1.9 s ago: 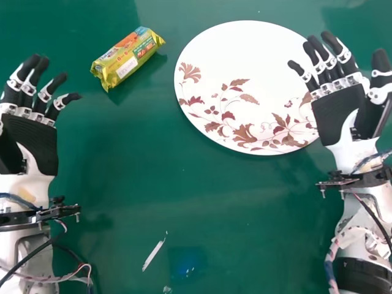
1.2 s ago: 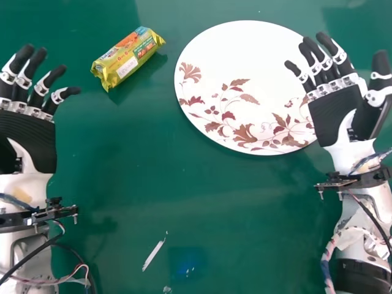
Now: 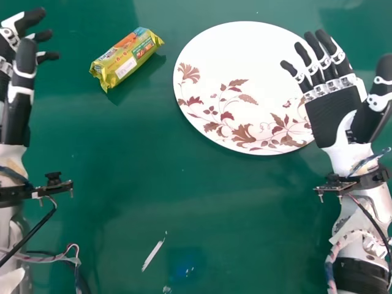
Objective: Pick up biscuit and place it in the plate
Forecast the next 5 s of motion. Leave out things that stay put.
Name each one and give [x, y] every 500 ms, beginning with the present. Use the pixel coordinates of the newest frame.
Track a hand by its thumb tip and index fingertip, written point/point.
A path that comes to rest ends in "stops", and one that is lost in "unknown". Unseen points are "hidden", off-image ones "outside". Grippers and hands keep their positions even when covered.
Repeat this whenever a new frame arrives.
left robot hand: [29, 40]/[43, 11] [75, 44]/[67, 21] [99, 55]/[83, 33] [99, 54]/[77, 30] [103, 52]/[79, 24] [109, 49]/[82, 17] [113, 47]/[85, 14] [116, 45]/[89, 13] [118, 43]/[92, 11] [125, 50]/[100, 22] [137, 57]/[113, 32]
right robot hand: [388, 56]/[319, 31] [391, 55]/[318, 29] [391, 65]/[318, 23] [391, 65]/[315, 22] [391, 67]/[312, 24] [391, 70]/[309, 26] [391, 72]/[305, 28] [388, 73]/[300, 30] [383, 72]/[295, 31] stops

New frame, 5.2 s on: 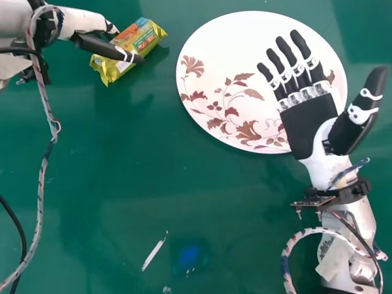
yellow biscuit packet: [127, 51] [127, 51] [125, 51] [124, 51] [123, 52] [122, 51] [120, 49] [118, 48] [113, 38] [106, 25] [100, 13]
left robot hand: [143, 61]/[119, 36] [146, 59]/[122, 32] [143, 57]/[121, 28] [137, 68]/[114, 34] [129, 77]/[106, 41] [123, 77]/[101, 43] [119, 72]/[99, 42] [115, 67]/[97, 40] [109, 57]/[89, 30] [102, 47]/[80, 18] [96, 36]/[72, 6]
right robot hand: [383, 68]/[293, 31] [386, 67]/[295, 33] [391, 64]/[298, 28] [391, 61]/[316, 20] [391, 58]/[328, 15] [391, 56]/[338, 11] [391, 54]/[353, 6] [391, 52]/[368, 1] [391, 52]/[369, 1] [391, 52]/[366, 2] [391, 52]/[363, 4]

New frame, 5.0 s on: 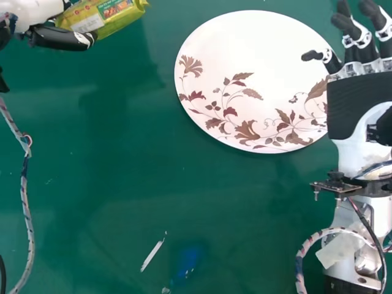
yellow biscuit packet: [100, 13] [109, 8] [117, 3] [139, 6] [182, 20] [205, 37] [213, 46] [221, 55] [229, 72] [235, 89] [237, 95]
left robot hand: [96, 36]/[72, 6] [104, 30]/[75, 4] [113, 24]/[78, 1] [132, 27]/[100, 1] [167, 45]/[150, 2] [187, 61]/[176, 21] [195, 68]/[185, 29] [203, 75]/[193, 36] [212, 91]/[203, 53] [219, 106]/[212, 70] [221, 113]/[215, 74]
right robot hand: [391, 52]/[363, 4] [391, 52]/[361, 3] [391, 52]/[359, 3] [391, 53]/[358, 4] [391, 54]/[357, 8] [391, 56]/[358, 12] [391, 59]/[360, 16] [391, 62]/[362, 19] [391, 63]/[365, 16] stops

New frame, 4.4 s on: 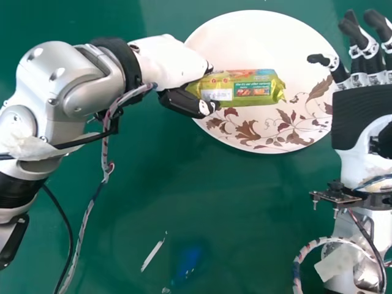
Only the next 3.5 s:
yellow biscuit packet: [235, 88] [236, 94] [238, 100] [239, 105] [239, 104] stops
white floral plate: [258, 82] [260, 81] [261, 81] [263, 80] [258, 78] [253, 76] [250, 75] [250, 75]
left robot hand: [219, 105]/[212, 69] [220, 111]/[215, 73] [222, 118]/[218, 77] [224, 124]/[221, 81] [224, 121]/[216, 71] [224, 117]/[211, 60] [222, 113]/[204, 50] [218, 109]/[196, 45]
right robot hand: [391, 64]/[369, 13] [391, 65]/[367, 13] [391, 65]/[365, 14] [391, 66]/[364, 15] [391, 66]/[357, 16] [391, 66]/[350, 17] [391, 68]/[346, 19] [391, 70]/[347, 23]

